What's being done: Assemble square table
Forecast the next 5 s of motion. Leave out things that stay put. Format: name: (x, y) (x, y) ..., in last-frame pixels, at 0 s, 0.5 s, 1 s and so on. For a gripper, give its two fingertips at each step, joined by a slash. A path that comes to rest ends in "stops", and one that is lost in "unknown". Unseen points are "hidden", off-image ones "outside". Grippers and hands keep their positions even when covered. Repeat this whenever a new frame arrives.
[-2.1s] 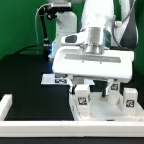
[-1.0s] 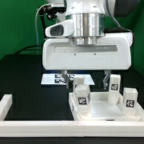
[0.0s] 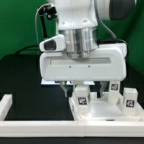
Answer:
white table leg with tags: (83, 100) (85, 100) (87, 101) (89, 101) (90, 101) (90, 101) (90, 101) (89, 101) (89, 101) (90, 102) (91, 102)
white square tabletop: (104, 107) (106, 108) (108, 108) stops
gripper: (72, 96)/(97, 97) (79, 98)/(90, 99) (82, 97)/(89, 100) (90, 99)/(92, 103) (88, 92)/(100, 99) (84, 91)/(104, 96) (83, 94)/(100, 96) (85, 95)/(95, 97) (90, 96)/(92, 100) (90, 95)/(96, 101) (83, 95)/(103, 101)

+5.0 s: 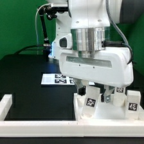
white table leg with tags: (91, 102) (91, 102) (88, 102) (87, 102) (88, 102) stops
gripper: (83, 95)/(103, 101) (83, 97)/(105, 99) (85, 97)/(94, 99) (88, 98)/(89, 101) (87, 97)/(94, 104) (80, 97)/(101, 102) (79, 98)/(103, 99) (84, 98)/(95, 100) (87, 97)/(90, 101) (83, 96)/(92, 103) (76, 96)/(97, 101)

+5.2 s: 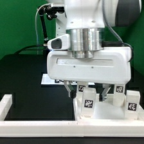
gripper: (75, 97)/(99, 100) (79, 99)/(96, 101) (83, 99)/(91, 101) (91, 99)/(90, 103) (88, 97)/(97, 103) (81, 97)/(103, 102) (81, 102)/(102, 104) (85, 102)/(94, 105) (90, 103)/(90, 107) (83, 101)/(94, 108) (78, 102)/(98, 106)

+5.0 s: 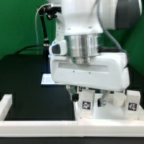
gripper: (78, 102)/(98, 106) (79, 101)/(100, 104) (84, 101)/(92, 104) (89, 101)/(88, 105) (82, 99)/(91, 104) (74, 101)/(93, 104) (78, 101)/(104, 103) (83, 101)/(93, 103) (87, 101)/(88, 104) (90, 101)/(87, 104) (90, 101)/(86, 104)

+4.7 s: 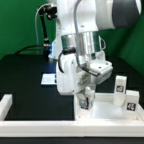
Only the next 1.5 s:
gripper: (90, 101)/(85, 104) (92, 99)/(88, 106) (102, 71)/(102, 74) (104, 71)/(104, 73)

